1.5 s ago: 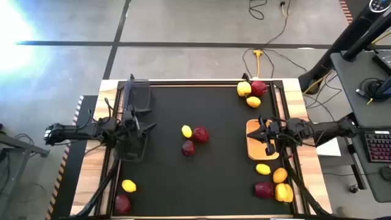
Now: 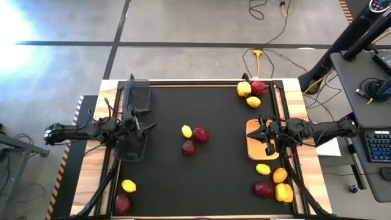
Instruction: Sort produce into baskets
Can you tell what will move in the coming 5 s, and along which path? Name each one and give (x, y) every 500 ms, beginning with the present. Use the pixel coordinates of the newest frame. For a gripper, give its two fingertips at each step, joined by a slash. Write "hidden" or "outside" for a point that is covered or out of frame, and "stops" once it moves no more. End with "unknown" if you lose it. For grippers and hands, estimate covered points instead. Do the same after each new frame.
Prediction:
left gripper: (152, 110)/(156, 124) (152, 110)/(156, 124) (152, 110)/(156, 124) (152, 110)/(156, 124) (150, 107)/(154, 118) (152, 109)/(152, 114) (163, 113)/(165, 126) (173, 119)/(175, 134) (187, 121)/(184, 133) (192, 126)/(187, 137) (185, 124)/(183, 133)
right gripper: (247, 134)/(247, 136) (247, 129)/(248, 131) (247, 123)/(248, 125) (247, 119)/(248, 121) stops

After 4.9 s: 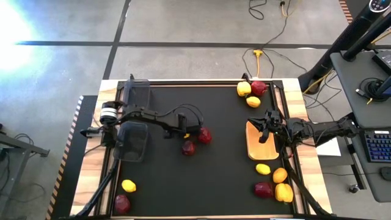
yellow lemon: (186, 132) hidden hidden hidden hidden (143, 90) stops
left gripper: (189, 128)/(186, 136) (170, 112)/(170, 119) (152, 95)/(155, 102) (140, 86)/(146, 93) (140, 86)/(146, 94) (146, 87)/(152, 93) (164, 87)/(168, 91) (182, 87)/(184, 89) (191, 84)/(192, 87) (194, 86)/(195, 91) (195, 92)/(196, 97)
right gripper: (247, 119)/(248, 121) (247, 119)/(248, 121) (247, 119)/(248, 121) (247, 119)/(248, 121) (247, 119)/(248, 121) (250, 117)/(250, 120) (255, 112)/(254, 116) (260, 108)/(259, 113) (265, 105)/(263, 114) (251, 107)/(249, 119) (249, 99)/(248, 111)

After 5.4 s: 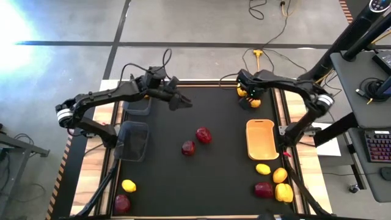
orange-yellow lemon: (254, 102) (254, 102) (251, 102) (221, 110) (195, 112) (185, 113) (184, 115) (183, 115) (183, 115) (184, 114) (180, 106)
left gripper: (191, 100)/(192, 106) (181, 98)/(185, 103) (166, 86)/(170, 95) (150, 90)/(153, 101) (134, 100)/(137, 111) (132, 97)/(135, 108) (152, 100)/(155, 113) (168, 103)/(169, 117) (177, 106)/(176, 118) (185, 109)/(182, 119) (180, 102)/(179, 112)
right gripper: (252, 95)/(251, 109) (253, 97)/(252, 108) (252, 97)/(250, 108) (221, 105)/(222, 116) (195, 107)/(197, 117) (184, 108)/(186, 119) (186, 105)/(187, 118) (196, 105)/(197, 119) (210, 109)/(211, 123) (221, 112)/(222, 125) (221, 112)/(221, 124)

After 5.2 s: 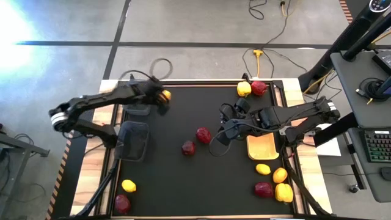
orange-yellow lemon: (164, 95) hidden (136, 89) (136, 90) (136, 91) hidden (136, 90) stops
yellow lemon: (263, 169) (263, 169) (263, 169) (263, 169) (263, 169) hidden hidden hidden (263, 169) (257, 174) (225, 145)
left gripper: (164, 90)/(165, 101) (143, 86)/(148, 93) (133, 87)/(141, 91) (131, 87)/(143, 92) (140, 81)/(152, 87) (167, 93)/(171, 102) (167, 99)/(170, 108) (166, 99)/(168, 108) (164, 98)/(167, 108) stops
right gripper: (220, 111)/(221, 124) (220, 112)/(220, 125) (223, 117)/(223, 130) (225, 119)/(225, 132) (231, 123)/(231, 135) (251, 156)/(252, 170) (263, 162)/(259, 175) (264, 163)/(259, 175) (265, 164)/(260, 174) (259, 169)/(254, 179) (225, 140)/(225, 151)

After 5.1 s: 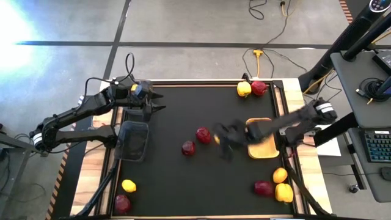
yellow lemon: (219, 139) (195, 116) (194, 118) (194, 118) (194, 118) (194, 118) (194, 118) (195, 119) hidden (141, 101) (145, 101)
left gripper: (164, 96)/(166, 106) (160, 106)/(162, 116) (161, 109)/(164, 119) (175, 110)/(176, 121) (187, 111)/(186, 124) (194, 112)/(191, 124) (196, 113)/(193, 124) (187, 109)/(185, 119) (164, 100)/(165, 109) (142, 97)/(147, 106) (141, 96)/(148, 104)
right gripper: (219, 133)/(219, 145) (194, 111)/(196, 122) (193, 112)/(195, 123) (213, 108)/(210, 120) (228, 106)/(223, 118) (227, 111)/(222, 122) (227, 112)/(222, 123) (227, 113)/(223, 124) (227, 108)/(223, 118) (222, 95)/(217, 103) (221, 93)/(216, 100)

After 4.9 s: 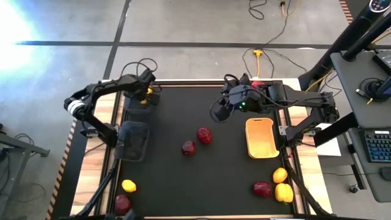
yellow lemon: (144, 100) (147, 106) stops
yellow lemon: (129, 186) (129, 186) (129, 186) (129, 186) (129, 186) (129, 186) (132, 189) (144, 150) (144, 93) (138, 95) (139, 98)
left gripper: (141, 97)/(147, 104) (138, 96)/(151, 102) (139, 117)/(143, 125) (137, 180)/(123, 181) (136, 185)/(122, 189) (135, 183)/(123, 190) (136, 185)/(127, 193) (146, 145)/(142, 156) (141, 88)/(147, 97) (135, 92)/(142, 99) (135, 95)/(142, 102)
right gripper: (221, 92)/(216, 100) (221, 95)/(217, 103) (215, 94)/(213, 106) (201, 117)/(199, 131) (186, 147)/(183, 163) (181, 154)/(178, 170) (183, 154)/(180, 170) (188, 148)/(186, 164) (200, 138)/(197, 154) (210, 118)/(207, 134) (217, 106)/(215, 123)

